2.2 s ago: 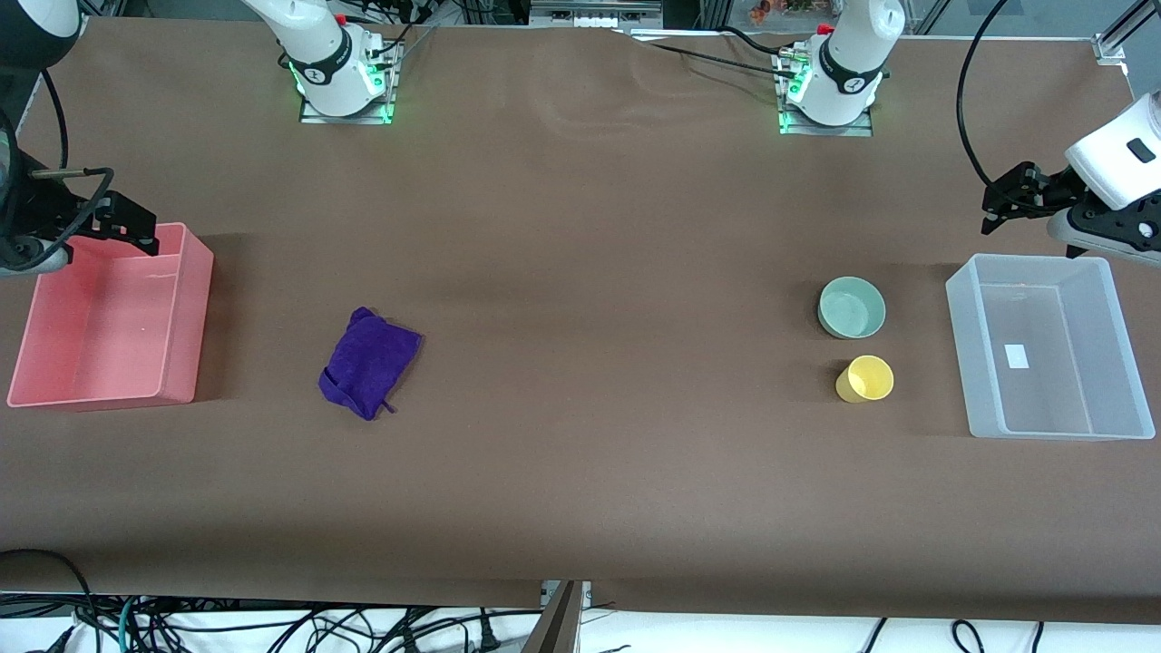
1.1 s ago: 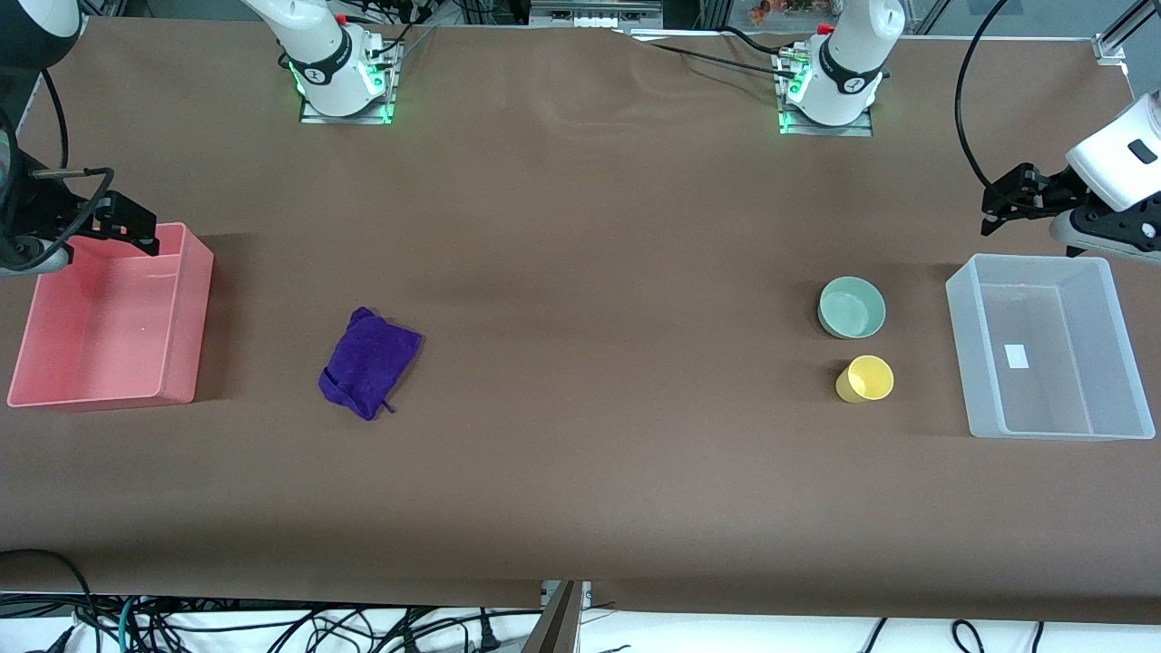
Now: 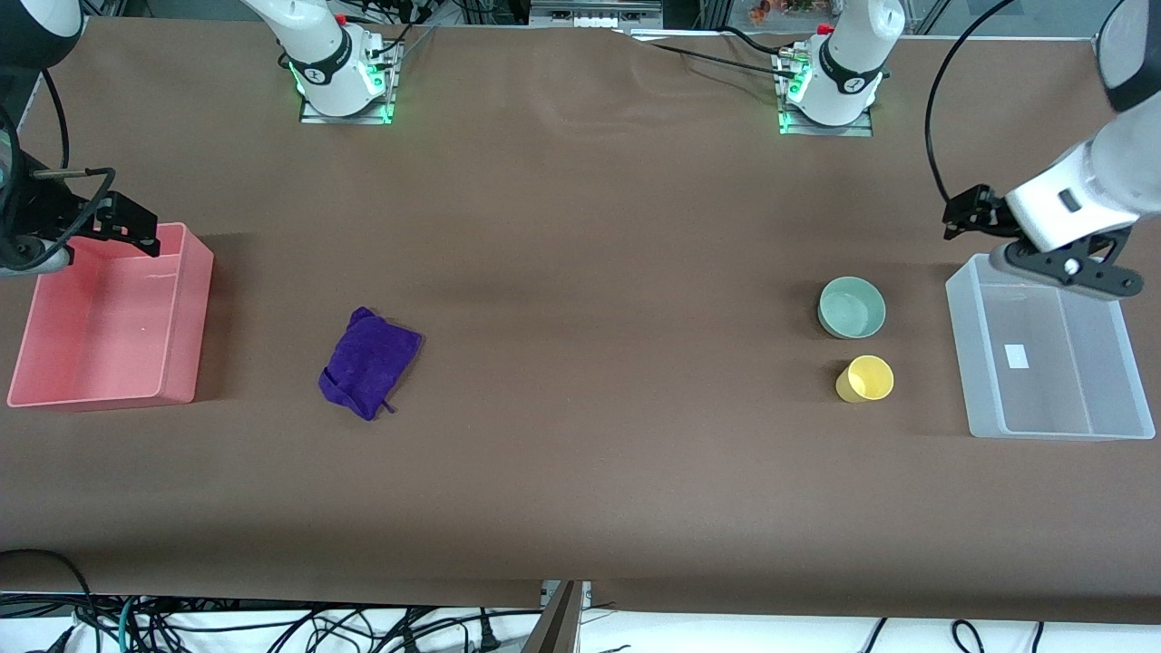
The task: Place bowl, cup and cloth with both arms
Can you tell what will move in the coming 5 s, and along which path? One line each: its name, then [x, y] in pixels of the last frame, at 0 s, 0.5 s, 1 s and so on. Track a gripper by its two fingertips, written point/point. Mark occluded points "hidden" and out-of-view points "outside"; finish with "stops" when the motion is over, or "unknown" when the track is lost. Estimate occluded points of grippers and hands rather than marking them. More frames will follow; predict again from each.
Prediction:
purple cloth: [370, 361] [370, 361] [370, 361] [370, 361] [370, 361] [369, 362] [364, 364] [310, 348] [225, 321] [131, 293] [90, 273]
green bowl: [851, 307] [851, 307] [851, 307] [850, 307] [847, 304] [853, 298] [896, 295] [977, 299] [1079, 307] [1044, 338] [1035, 346]
robot's left gripper: [949, 233]/[1019, 253] [911, 274]/[972, 292] [874, 299]/[926, 313] [857, 298]/[906, 311] [858, 306]/[883, 312] [867, 309]/[868, 310] [900, 305]/[902, 305] [1037, 304]/[1039, 304] [1110, 316]/[1112, 317] [1073, 350]/[1074, 350] [1059, 351]/[1074, 356]
robot's right gripper: [75, 257]/[153, 250] [100, 274]/[173, 266] [170, 314]/[234, 304] [252, 342]/[306, 338] [310, 351]/[358, 348] [319, 354]/[365, 350] [342, 356]/[353, 355] [318, 345]/[320, 345] [203, 296]/[205, 295] [100, 267]/[103, 266] [51, 242]/[53, 241]

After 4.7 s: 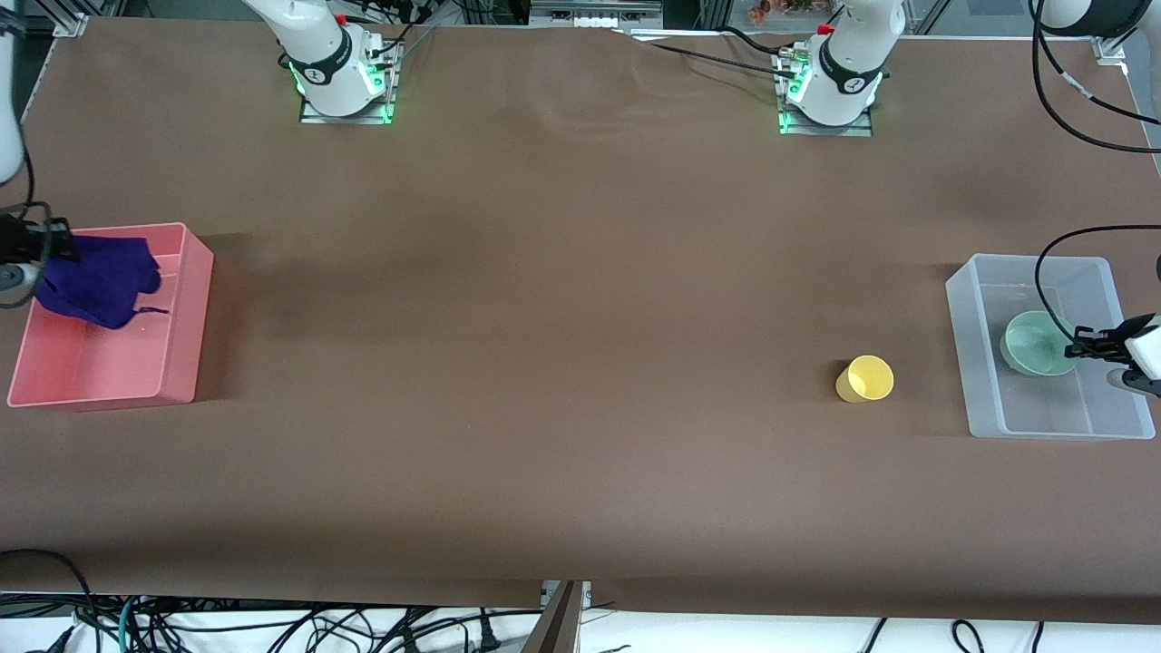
purple cloth: [100, 279] [85, 270] [85, 267] [89, 264] [95, 277] [101, 299] [119, 317] [132, 321] stops
yellow cup: [865, 379] [865, 379] [865, 379] [865, 379] [865, 379] [864, 379] [871, 376] [950, 351] [1082, 313] [1052, 320] [1034, 330]
robot's left gripper: [1068, 353]/[1069, 353] [1056, 352]/[1083, 360] [1059, 343]/[1111, 366] [934, 345]/[981, 367] [864, 363]/[912, 379] [863, 378]/[894, 388] [878, 385]/[879, 385] [959, 356]/[961, 356] [1110, 318]/[1113, 318] [1059, 331]/[1061, 332] [1045, 328]/[1061, 333]
robot's right gripper: [73, 256]/[75, 255] [53, 241]/[55, 241] [58, 245]/[60, 244] [67, 243]/[69, 242] [66, 250]/[68, 249] [81, 282]/[83, 281] [78, 296]/[96, 291] [42, 305]/[98, 285] [83, 277]/[141, 264] [153, 227]/[222, 225] [100, 221]/[172, 223]

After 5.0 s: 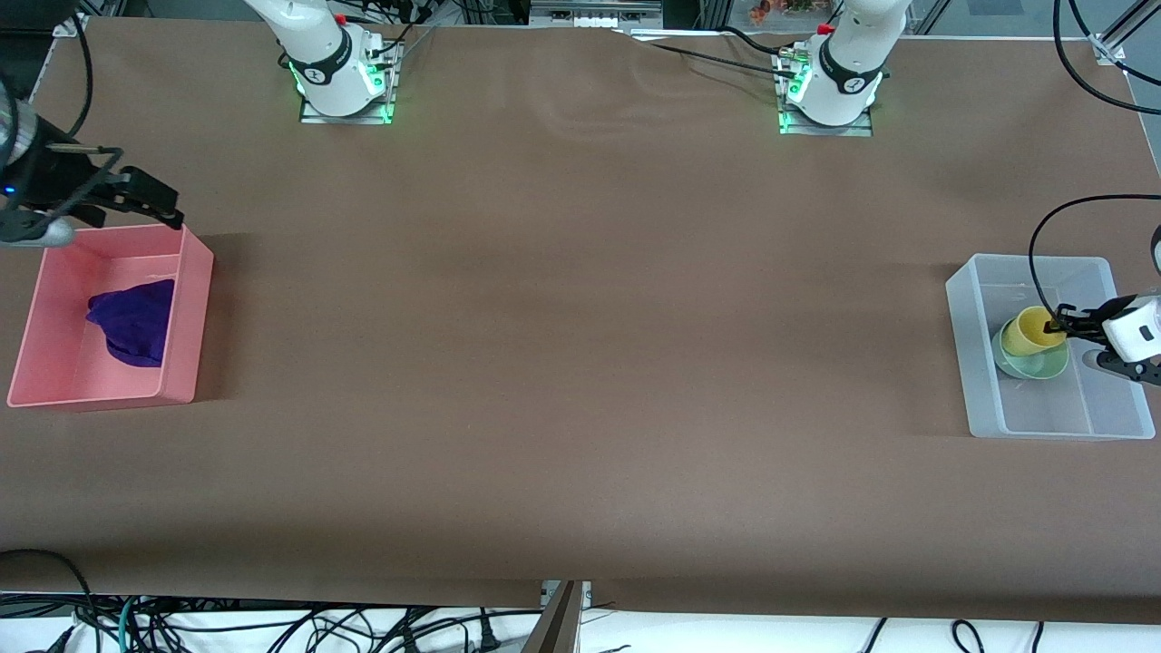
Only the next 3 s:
robot's left gripper: [1046, 328]/[1059, 332] [1055, 330]/[1105, 346] [1083, 305]/[1147, 331] [1014, 281]/[1082, 309] [965, 244]/[1035, 268] [950, 226]/[1022, 237] [941, 225]/[1010, 236]

